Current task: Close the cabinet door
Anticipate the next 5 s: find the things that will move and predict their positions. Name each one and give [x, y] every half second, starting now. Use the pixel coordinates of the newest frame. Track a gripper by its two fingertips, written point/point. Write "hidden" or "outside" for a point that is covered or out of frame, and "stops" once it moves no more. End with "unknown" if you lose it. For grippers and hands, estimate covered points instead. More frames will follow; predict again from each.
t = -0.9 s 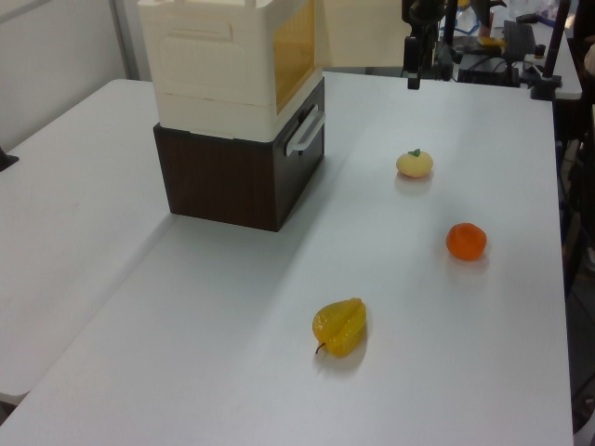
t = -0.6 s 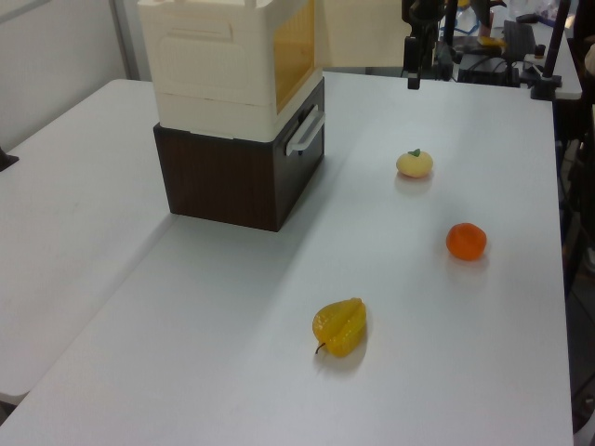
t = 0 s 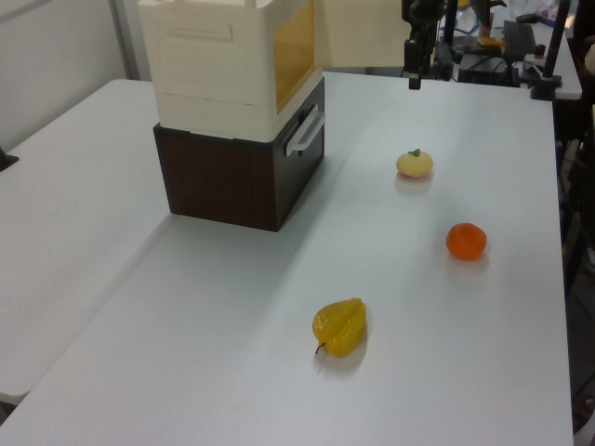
cream cabinet door: [378, 30] [378, 30] [378, 30] [378, 30] [378, 30] [378, 30] [377, 37] [338, 49] [306, 56] [299, 58] [299, 58]
gripper: [425, 76]/[416, 91] [420, 82]/[420, 82] [413, 45]/[413, 45] outside outside outside [380, 6]/[380, 6] [346, 14]/[346, 14] [321, 19]/[321, 19] [320, 23]/[320, 23] [344, 62]/[344, 62]

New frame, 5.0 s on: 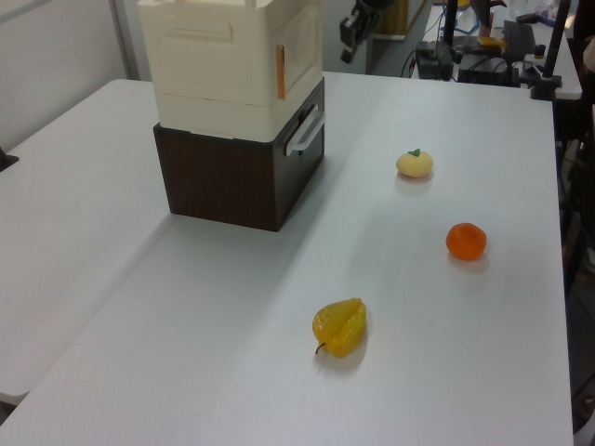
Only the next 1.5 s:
gripper: [347, 63]/[347, 63] [405, 69]/[405, 69] [423, 70]/[421, 73] [428, 59]/[419, 75]

